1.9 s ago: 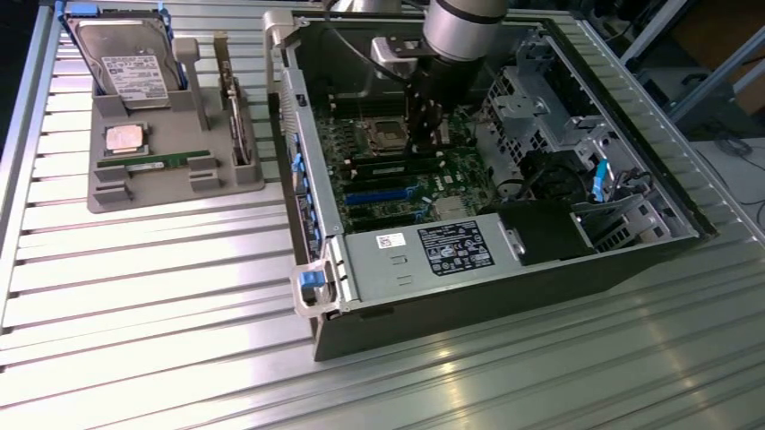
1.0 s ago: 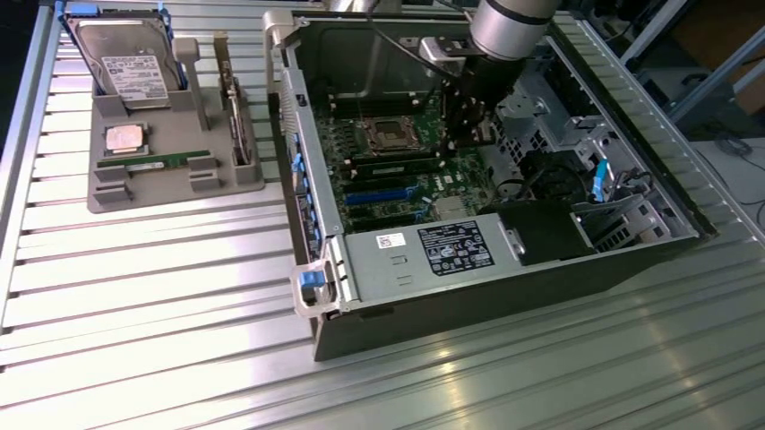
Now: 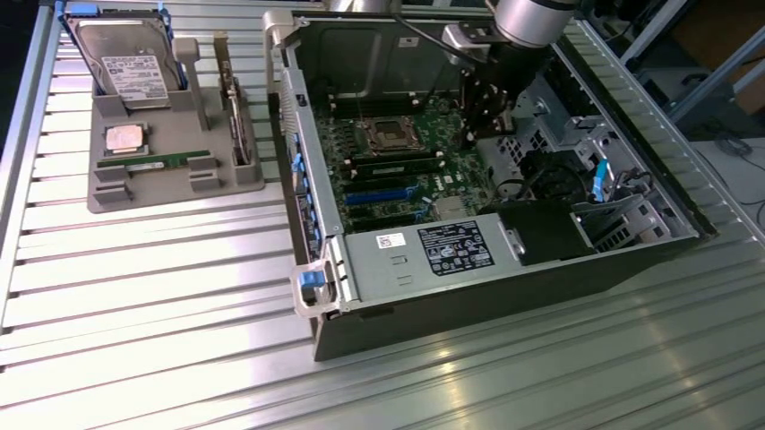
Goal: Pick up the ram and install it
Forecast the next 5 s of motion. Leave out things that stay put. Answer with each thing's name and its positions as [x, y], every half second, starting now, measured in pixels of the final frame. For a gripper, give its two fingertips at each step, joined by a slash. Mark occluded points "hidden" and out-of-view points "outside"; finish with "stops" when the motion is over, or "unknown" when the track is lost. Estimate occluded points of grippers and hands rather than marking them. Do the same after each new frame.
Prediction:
robot gripper: [465, 147]/[464, 145] [474, 142]/[473, 139] [482, 133]/[481, 130] [486, 128]/[485, 125] [488, 125]/[487, 123] stops

